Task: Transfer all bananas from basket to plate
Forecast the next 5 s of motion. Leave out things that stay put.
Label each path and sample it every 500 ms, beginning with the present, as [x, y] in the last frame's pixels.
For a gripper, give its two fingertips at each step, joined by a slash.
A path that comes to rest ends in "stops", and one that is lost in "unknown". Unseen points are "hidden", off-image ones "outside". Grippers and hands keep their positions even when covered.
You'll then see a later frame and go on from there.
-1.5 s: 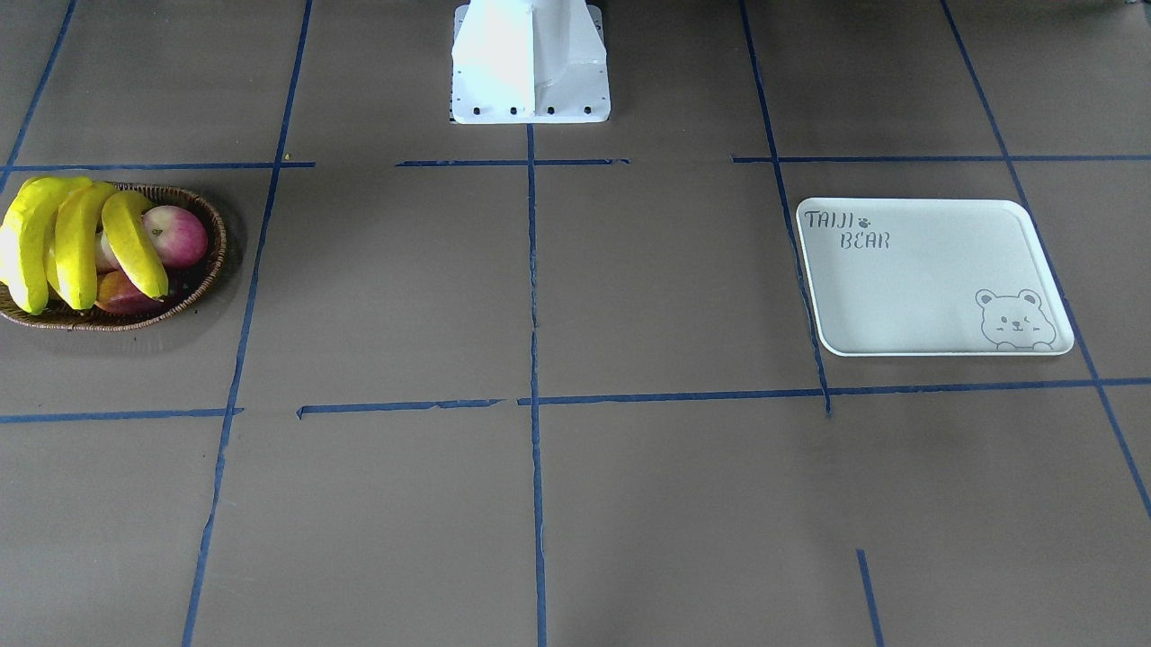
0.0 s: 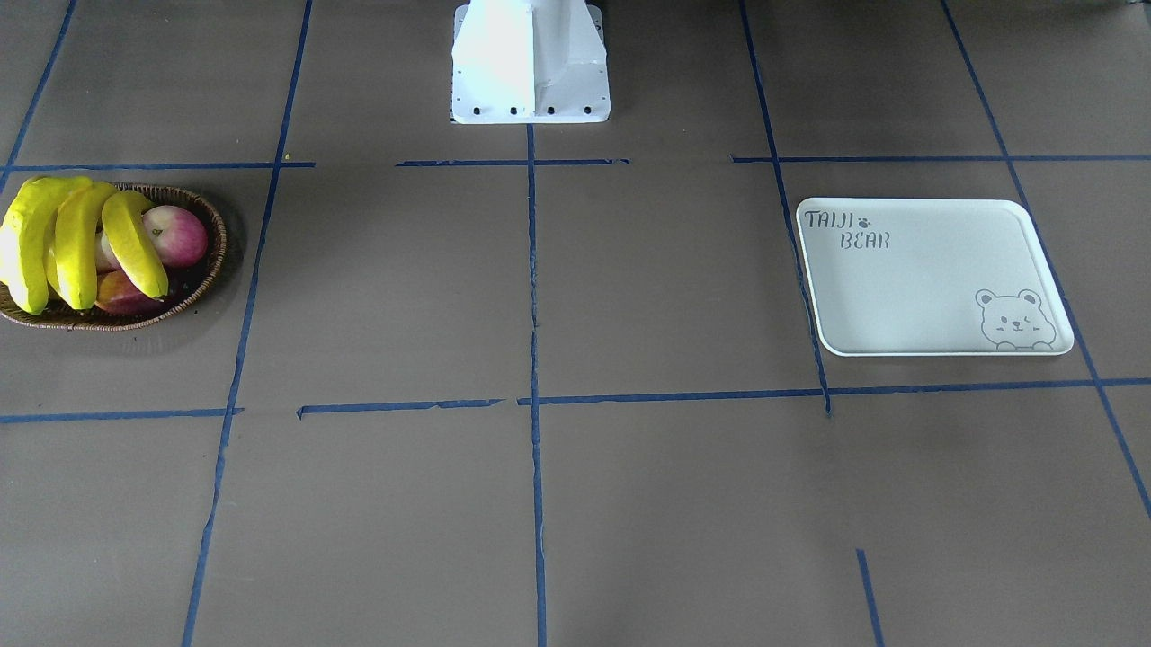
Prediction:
long yellow banana: [31, 243] [31, 243] [31, 243] [31, 243] [33, 244] [39, 248] [47, 242] [158, 243] [291, 247] [403, 244] [492, 227]
robot's left gripper: outside outside outside outside outside outside outside/[1148, 173] outside/[1107, 200] [1060, 221]/[996, 201] [912, 208]/[860, 199] [798, 190]/[746, 183]
robot's right gripper: outside [2, 208]/outside [51, 215]/outside [65, 213]/[9, 204] [65, 218]/[39, 215] [61, 209]/[34, 207] [73, 198]/[45, 199] [166, 208]/[140, 215] [297, 207]/[272, 217] [430, 200]/[406, 210] [503, 180]/[479, 193]

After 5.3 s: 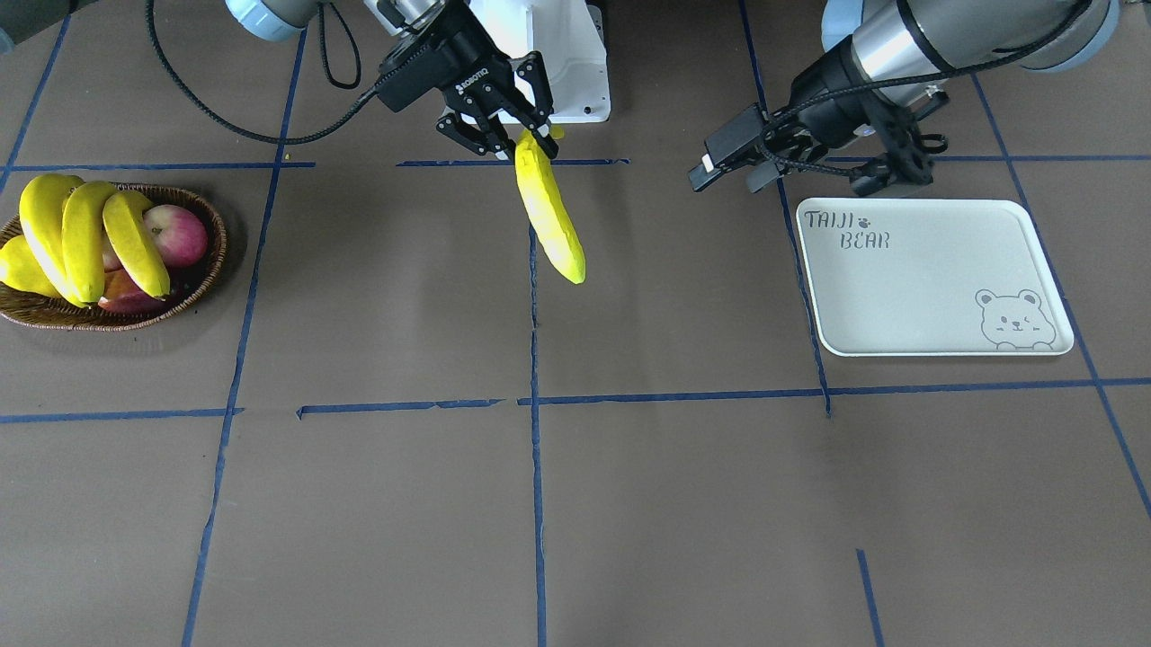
long yellow banana: [547, 207] [562, 200] [578, 192] [587, 188] [589, 186] [596, 190] [615, 203] [690, 232] [776, 233] [896, 245] [991, 260]
robot's left gripper: [751, 187]/[699, 184] [672, 186]/[623, 196] [620, 180]/[570, 193] [601, 182]/[553, 194] [588, 188]/[557, 196] [585, 192]/[564, 197] [605, 210]/[586, 216] [688, 249]/[673, 258] [783, 249]/[765, 255] [905, 246]/[884, 250] [998, 272]/[977, 278]
robot's right gripper: [551, 161]/[527, 174] [584, 144]/[559, 158] [594, 139]/[570, 154] [599, 136]/[574, 151] [600, 135]/[575, 150] [607, 125]/[569, 149] [609, 104]/[549, 142] [538, 136]/[477, 166] [371, 192]/[308, 210] [239, 182]/[165, 200] [214, 182]/[139, 202]

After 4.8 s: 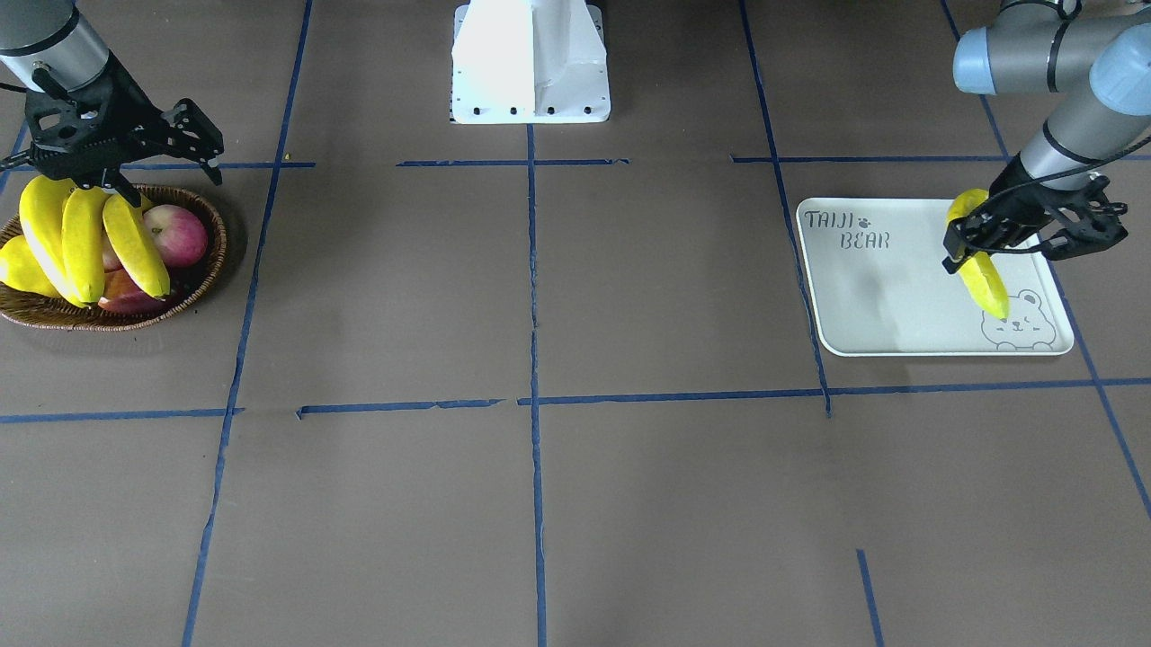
long yellow banana: [975, 255] [1010, 265] [1031, 274] [1020, 281] [1010, 288] [1002, 293] stops
darker yellow banana: [131, 241] [131, 241] [131, 241] [131, 241] [131, 241] [132, 240] [133, 239] [135, 237] [137, 235] [142, 228] [146, 222]
robot's left gripper: [965, 263]/[943, 267] [1022, 279]/[1002, 287] [1033, 284]/[1015, 293] [1046, 282]/[1007, 294] [1044, 273]/[993, 277] [1034, 269]/[983, 269] stops
robot's right gripper: [218, 182]/[143, 202] [214, 182]/[139, 203] [215, 182]/[140, 203] [214, 182]/[139, 202] [192, 181]/[116, 199] [172, 192]/[100, 217] [164, 211]/[99, 239] [156, 219]/[92, 244] [169, 216]/[110, 241] [168, 222]/[132, 238] [166, 221]/[138, 234]

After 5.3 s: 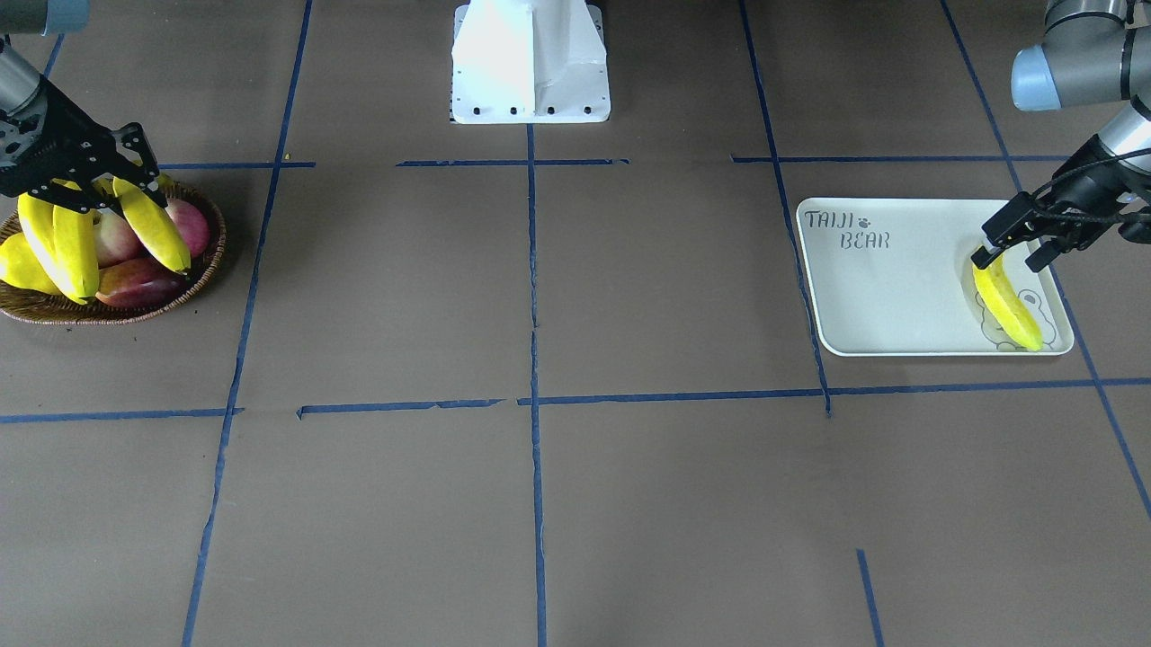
darker yellow banana: [149, 217] [229, 214] [325, 209] [455, 197] [576, 187] [587, 188] [598, 188] [602, 189] [602, 189] [604, 187] [638, 200]
robot's left gripper: [1029, 269]/[978, 266] [936, 272]/[890, 259] [793, 255]/[756, 249] [704, 230]/[667, 230] [653, 208]/[612, 207] [631, 207]/[591, 207] [622, 209]/[583, 210] [615, 214]/[583, 214] [611, 213]/[583, 214] [602, 213]/[587, 213] [610, 214]/[596, 215]
robot's right gripper: [165, 206]/[137, 220] [220, 205]/[194, 220] [377, 190]/[352, 206] [526, 165]/[502, 182] [591, 171]/[566, 188] [610, 176]/[585, 193] [618, 173]/[592, 190] [619, 172]/[593, 189] [619, 172]/[594, 188] [620, 171]/[592, 189] [628, 146]/[569, 186]

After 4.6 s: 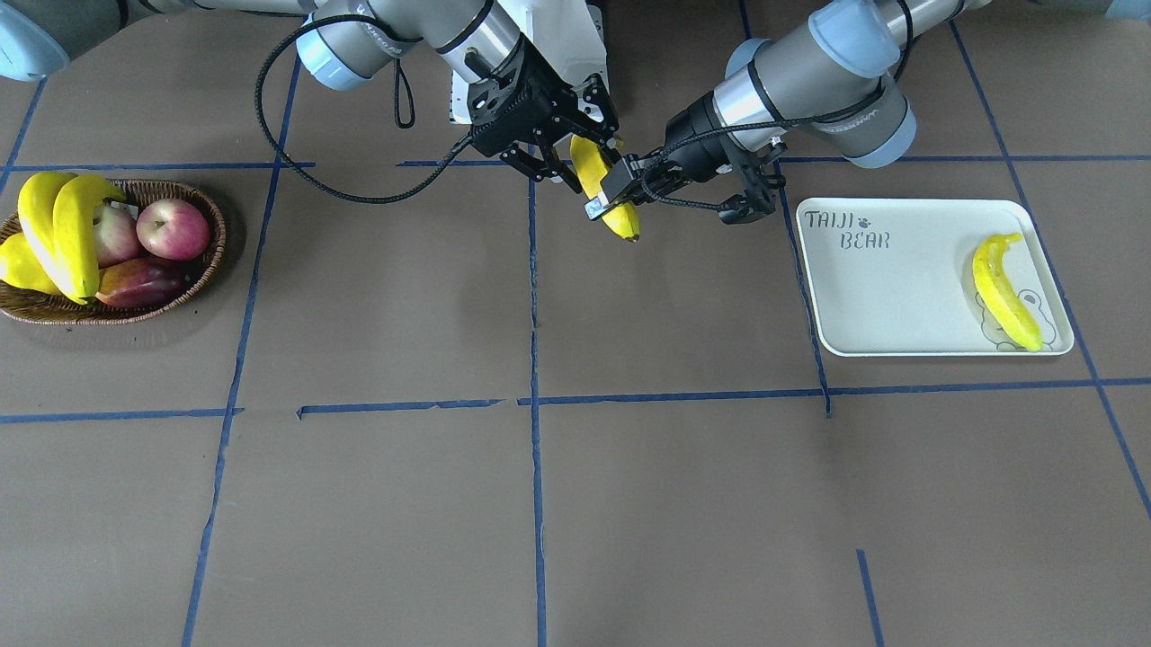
darker yellow banana: [604, 187] [650, 204] [698, 222] [811, 243] [923, 264] [973, 278] [973, 285] stops
robot's left gripper: [603, 213]/[589, 213] [622, 219]/[607, 220] [705, 252]/[694, 257] [832, 275]/[823, 282] [949, 295]/[936, 300] [997, 303]/[982, 308] [1025, 281]/[992, 291] [989, 269]/[950, 266] [966, 262]/[925, 256] stops
robot's right gripper: [623, 167]/[586, 190] [622, 141]/[563, 182] [538, 165]/[481, 201] [449, 212]/[390, 237] [398, 208]/[331, 229] [394, 203]/[327, 225] [391, 203]/[324, 224] [314, 173]/[247, 197] [194, 166]/[126, 192] [131, 173]/[60, 197] [120, 189]/[49, 208]

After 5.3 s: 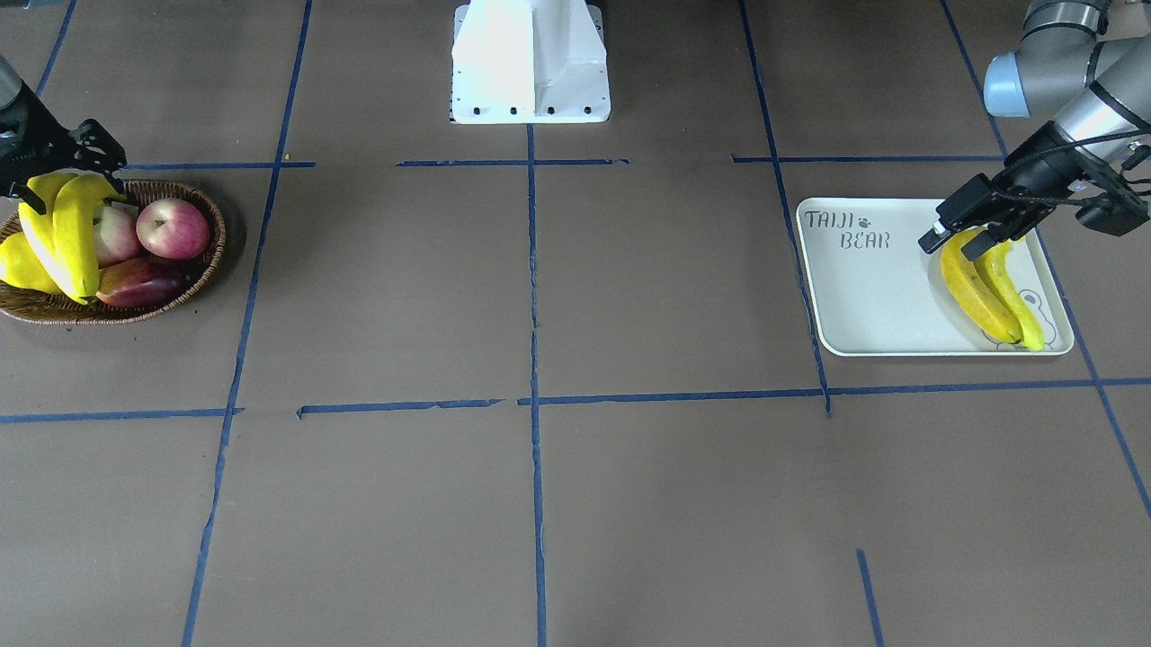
yellow banana: [76, 234] [76, 234] [78, 234] [87, 235] [98, 231] [109, 220] [239, 211] [376, 202] [471, 201] [548, 202] [590, 203]
robot's left gripper: [963, 257]/[923, 250] [963, 257]/[923, 250] [963, 258]/[923, 250] [963, 258]/[923, 251] [962, 258]/[922, 250] [953, 258]/[913, 249] [882, 258]/[841, 242] [801, 250]/[764, 238] [721, 245]/[684, 234] [662, 225]/[624, 213] [625, 219]/[586, 206]
robot's right gripper: [123, 194]/[53, 212] [131, 202]/[61, 220] [131, 206]/[62, 223] [119, 215]/[80, 225] [119, 213]/[91, 221] [137, 193]/[109, 203] [226, 197]/[200, 208] [380, 187]/[356, 201] [513, 174]/[490, 191] [586, 180]/[563, 197] [614, 183]/[591, 199]

